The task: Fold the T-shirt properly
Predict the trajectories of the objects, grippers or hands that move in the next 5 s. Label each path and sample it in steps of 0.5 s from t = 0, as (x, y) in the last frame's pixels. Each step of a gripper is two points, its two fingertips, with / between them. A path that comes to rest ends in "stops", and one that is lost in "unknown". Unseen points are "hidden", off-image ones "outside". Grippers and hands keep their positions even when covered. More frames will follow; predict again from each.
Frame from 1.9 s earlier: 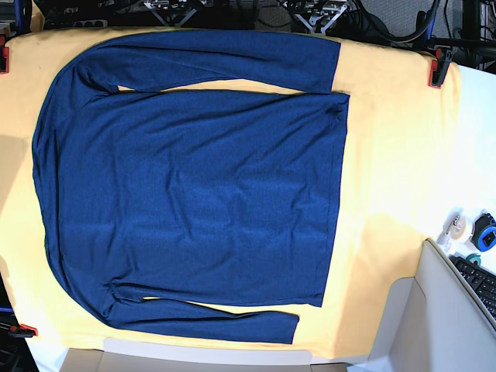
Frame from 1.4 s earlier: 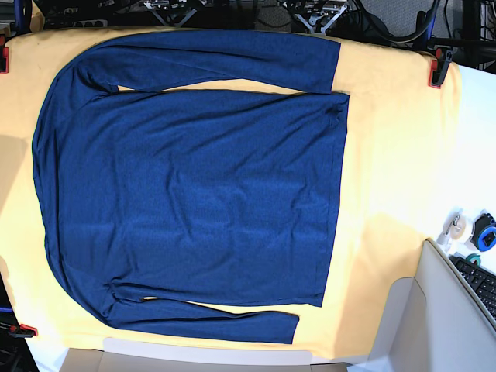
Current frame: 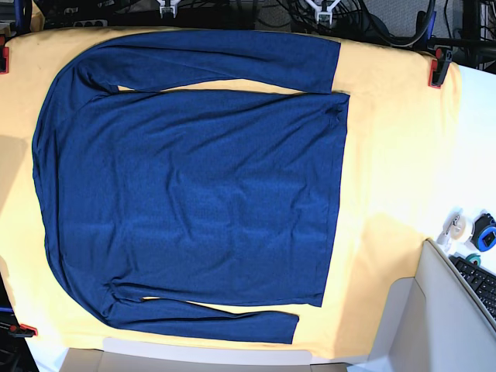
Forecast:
robot's left gripper: outside outside (322, 4)/(322, 3) (329, 18)/(319, 14) (330, 30)/(319, 26) (329, 35)/(318, 31) (349, 41)/(338, 40) (355, 49)/(344, 47) (368, 60)/(356, 58) (342, 49)/(332, 48) (321, 43)/(315, 42)
robot's right gripper: outside outside (148, 6)/(147, 6) (73, 44)/(68, 39) (66, 47)/(63, 35) (89, 62)/(86, 51) (102, 60)/(99, 54) (108, 57)/(107, 56) stops

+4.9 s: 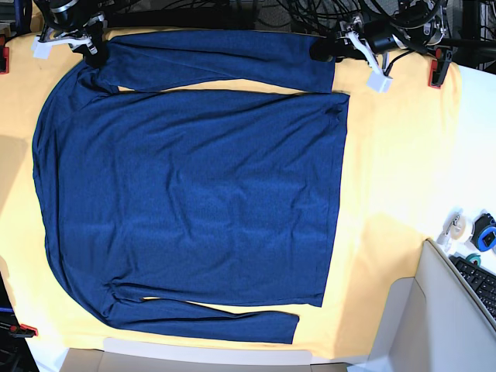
blue long-sleeved T-shirt: (189, 184) (189, 184) (188, 192) (187, 200) (187, 207) stops
robot's left gripper: (323, 44)/(314, 43) (319, 41)/(318, 41) (315, 66)/(314, 66) (312, 121)/(312, 121) (324, 115)/(324, 114) (331, 108)/(321, 105) (334, 97)/(324, 93) (334, 98)/(324, 94) (334, 98)/(324, 94) (366, 102)/(356, 101) (343, 95)/(334, 94)
robot's right gripper: (108, 56)/(108, 56) (105, 55)/(105, 54) (88, 79)/(87, 78) (80, 132)/(79, 131) (91, 114)/(91, 113) (101, 109)/(89, 97) (65, 101)/(56, 85) (61, 109)/(61, 92) (58, 123)/(59, 106) (67, 110)/(66, 109) (67, 109)/(67, 108)

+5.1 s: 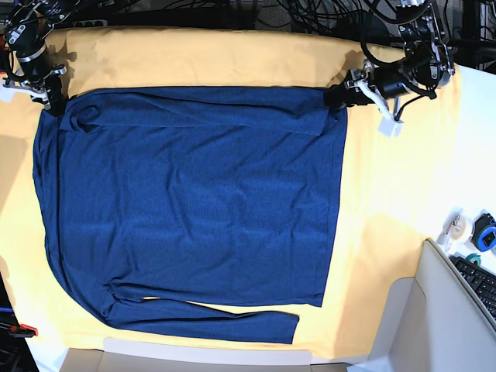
blue long-sleeved T-shirt: (188, 205) (188, 205) (185, 212) (185, 228) (187, 237) stops
robot's left gripper: (336, 95)/(327, 94) (324, 94)/(323, 94) (319, 134)/(319, 134) (326, 180)/(326, 180) (334, 182)/(333, 182) (334, 168)/(327, 169) (334, 158)/(327, 158) (334, 158)/(327, 158) (333, 158)/(326, 158) (333, 157)/(327, 156) (345, 153)/(336, 156)
robot's right gripper: (67, 109)/(67, 108) (70, 107)/(70, 106) (49, 129)/(49, 128) (55, 169)/(55, 168) (45, 177)/(45, 176) (57, 167)/(52, 160) (45, 170)/(40, 153) (53, 152)/(56, 136) (46, 167)/(52, 147) (67, 173)/(69, 166) (68, 171)/(68, 168)

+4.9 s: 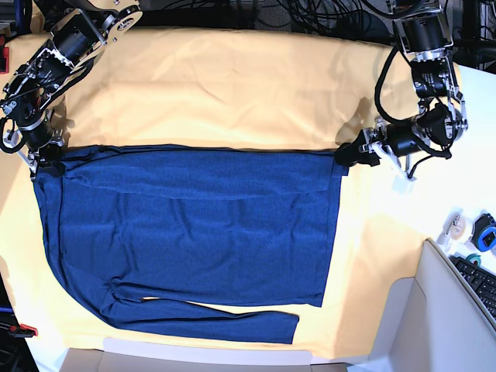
blue long-sleeved T-shirt: (188, 235) (188, 235) (188, 235) (187, 234) (184, 225) (183, 192) (184, 169) (185, 160) stops
robot's left gripper: (345, 154)/(336, 156) (343, 153)/(336, 159) (338, 161)/(330, 167) (319, 163)/(318, 164) (326, 150)/(325, 150) (349, 104)/(347, 105) (351, 80)/(349, 80) (352, 67)/(350, 67) stops
robot's right gripper: (68, 170)/(69, 168) (68, 170)/(68, 168) (68, 170)/(69, 167) (69, 167)/(69, 165) (59, 140)/(59, 138) (45, 106)/(44, 104) (56, 73)/(55, 71) (59, 69)/(58, 67) (64, 77)/(63, 75) (65, 72)/(65, 70) (68, 77)/(65, 64)

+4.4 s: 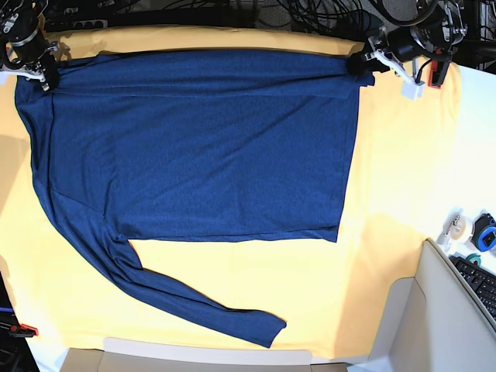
robot's left gripper: (351, 65)/(350, 66) (353, 66)/(349, 66) (354, 66)/(348, 67) (354, 63)/(346, 64) (356, 63)/(345, 64) (390, 67)/(378, 71) (391, 69)/(379, 72) (393, 90)/(381, 93) (389, 163)/(375, 166) (370, 208)/(360, 217) (360, 211)/(350, 220)
robot's right gripper: (66, 73)/(65, 71) (67, 77)/(64, 66) (70, 63)/(65, 48) (71, 54)/(65, 38) (68, 54)/(60, 37) (64, 70)/(55, 53) (62, 103)/(54, 86) (38, 161)/(29, 144) (52, 208)/(39, 192) (81, 234)/(63, 220) (79, 237)/(62, 224)

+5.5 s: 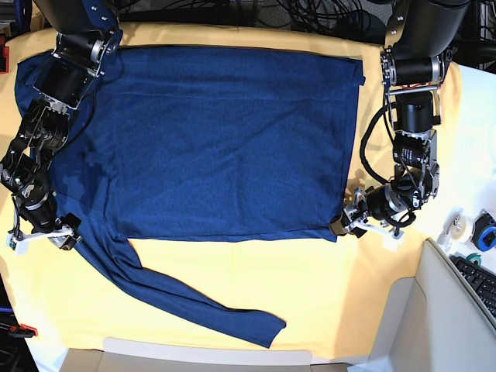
robot's left gripper: (340, 220)/(329, 228) (327, 224)/(314, 231) (320, 224)/(308, 231) (308, 219)/(307, 219) (308, 217)/(308, 217) (308, 216)/(308, 216) (308, 216)/(307, 216) (307, 216)/(307, 216) (305, 215)/(305, 215) (302, 220)/(302, 220) (320, 209)/(320, 209)
robot's right gripper: (78, 238)/(61, 225) (83, 239)/(66, 225) (84, 235)/(67, 221) (89, 230)/(73, 216) (81, 230)/(62, 225) (63, 228)/(44, 222) (71, 217)/(54, 209) (75, 218)/(74, 217) (81, 216)/(80, 216) (67, 214)/(66, 214) (57, 194)/(56, 194)

